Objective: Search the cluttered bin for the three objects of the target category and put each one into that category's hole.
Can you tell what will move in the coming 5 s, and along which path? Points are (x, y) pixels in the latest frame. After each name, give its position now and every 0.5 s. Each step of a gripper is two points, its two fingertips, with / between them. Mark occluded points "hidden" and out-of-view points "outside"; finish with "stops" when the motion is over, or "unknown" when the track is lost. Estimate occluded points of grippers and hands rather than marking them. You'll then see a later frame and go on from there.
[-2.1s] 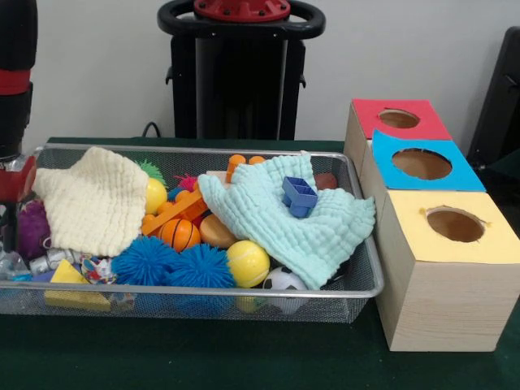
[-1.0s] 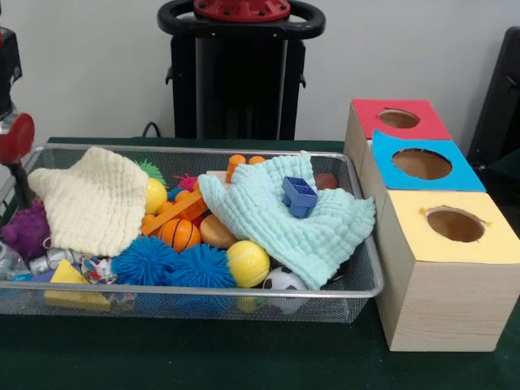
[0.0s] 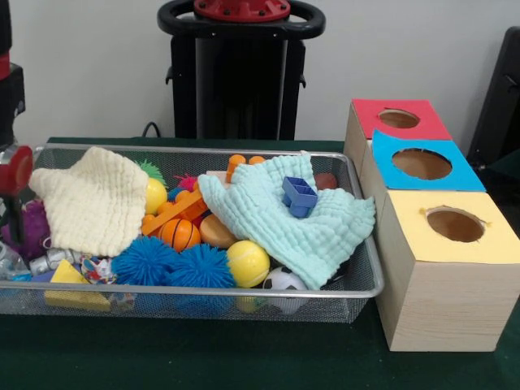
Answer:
gripper: (8, 242)/outside (36, 251)/(1, 246) (43, 252)/(7, 247) (33, 243)/outside (27, 246)/outside (8, 257)/outside outside outside outside outside outside

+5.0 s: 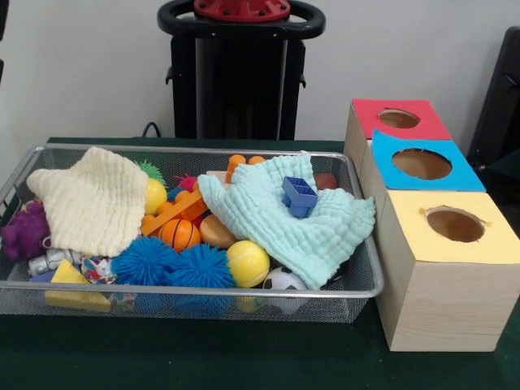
clear plastic bottle with blue label: hidden (4, 238) (34, 229) (68, 225) (91, 230) (113, 246) stops
gripper: outside outside (19, 225)/(3, 222) (53, 205)/(38, 202) (62, 171)/(62, 171) (82, 142)/(82, 142) (92, 145)/(51, 135) (33, 168)/outside (50, 192)/(15, 184) (86, 208)/(50, 202) (105, 218)/(68, 214)

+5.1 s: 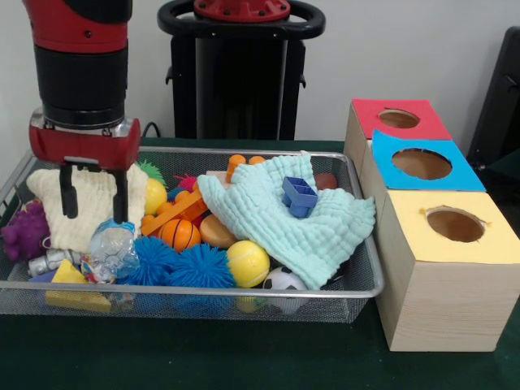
gripper: (106, 219)/(70, 215) (122, 232)/(84, 230) (146, 233)/(110, 234) (174, 219)/(143, 222) (166, 208)/(137, 210) (129, 200)/(99, 200) (124, 199)/(95, 200) (139, 203)/(109, 205) (156, 213)/(127, 215) (162, 220)/(133, 222) (162, 218)/(133, 221)

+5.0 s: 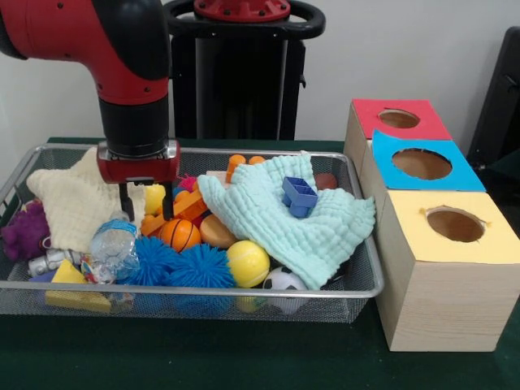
clear plastic bottle with blue label: (114, 247) (114, 247) (114, 247) (114, 247) (114, 247) (113, 248) (113, 249) (113, 250) (105, 245) (73, 221) (72, 215)
cream cloth: (93, 202) (93, 202) (93, 202) (93, 202) (93, 202) (92, 203) (90, 205) (89, 206) (84, 206) stops
gripper: (161, 218)/(132, 220) (149, 211)/(119, 212) (125, 200)/(94, 199) (124, 203)/(93, 202) (136, 213)/(106, 213) (138, 226)/(109, 227) (133, 231)/(103, 232) (125, 232)/(112, 233) (116, 228)/(103, 228) (88, 210)/(74, 208) (85, 204)/(71, 203)

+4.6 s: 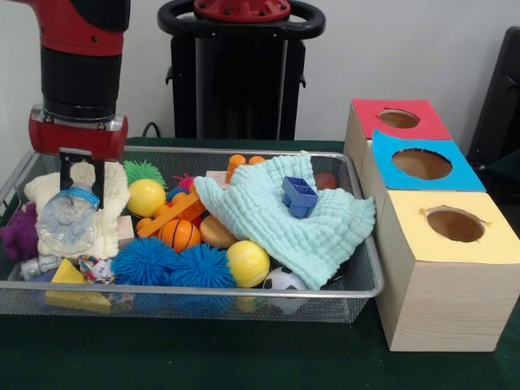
clear plastic bottle with blue label: (70, 219) (72, 214) (123, 209) (154, 191) (139, 162) (128, 138) (113, 131) (119, 138) (160, 162) (212, 173) (265, 163)
gripper: (86, 208)/(72, 207) (88, 204)/(73, 203) (128, 197)/(113, 196) (162, 175)/(147, 174) (173, 156)/(157, 151) (168, 137)/(154, 132) (171, 126)/(158, 122) (170, 128)/(159, 125) (209, 149)/(199, 146) (260, 159)/(250, 155) (307, 151)/(296, 148)

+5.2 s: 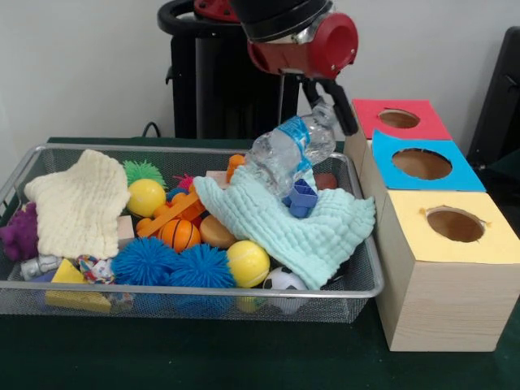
clear plastic bottle with blue label: (292, 149) (319, 113) (330, 100) (332, 114) (342, 130) (370, 135) (404, 128) (410, 116) (403, 117) (399, 130) (405, 141)
gripper: (340, 129)/(328, 127) (370, 89)/(358, 88) (382, 75)/(370, 75) (381, 90)/(371, 89) (390, 107)/(381, 105) (422, 108)/(413, 106) (456, 94)/(445, 92) (455, 84)/(445, 82) (446, 85)/(437, 82) (440, 100)/(433, 96) (450, 110)/(443, 106)

